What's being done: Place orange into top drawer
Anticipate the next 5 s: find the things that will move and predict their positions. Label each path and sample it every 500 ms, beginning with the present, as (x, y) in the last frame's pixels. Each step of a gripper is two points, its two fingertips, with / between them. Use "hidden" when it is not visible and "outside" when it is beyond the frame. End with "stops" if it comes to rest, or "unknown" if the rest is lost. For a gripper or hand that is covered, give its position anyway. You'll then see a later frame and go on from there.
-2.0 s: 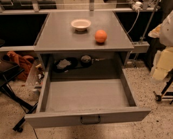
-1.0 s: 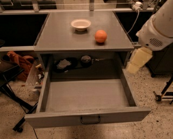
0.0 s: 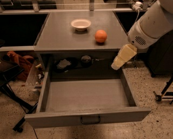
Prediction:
robot gripper: (114, 67)/(129, 36) (109, 62)/(124, 34) (106, 57)/(121, 32) (103, 51)/(117, 31) (100, 45)/(114, 29) (97, 44)/(112, 29) (95, 43)/(109, 29) (92, 41)/(106, 29) (90, 39)/(102, 30) (93, 38)/(99, 32) (94, 37)/(100, 31)

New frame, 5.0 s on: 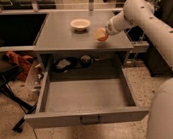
orange: (102, 34) (104, 35) (102, 43) (96, 60) (94, 67) (93, 71) (90, 77) (88, 80) (88, 83) (87, 86) (88, 84)
robot gripper: (94, 37)/(100, 31) (96, 38)/(102, 32) (94, 47)/(100, 39) (89, 63)/(95, 56) (86, 69)/(93, 63) (85, 73)/(91, 67) (83, 80)/(89, 74) (82, 83)/(88, 75) (82, 86)/(90, 74) (81, 89)/(91, 74) (83, 90)/(92, 73)

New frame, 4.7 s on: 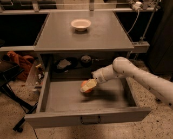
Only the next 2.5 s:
orange: (87, 87) (88, 83) (89, 82) (90, 81) (92, 77) (94, 74)
robot gripper: (81, 90)/(92, 73) (83, 90)/(93, 72) (90, 88)/(97, 70) (98, 86)/(102, 68) (105, 86)/(109, 66) (109, 85)/(114, 65)

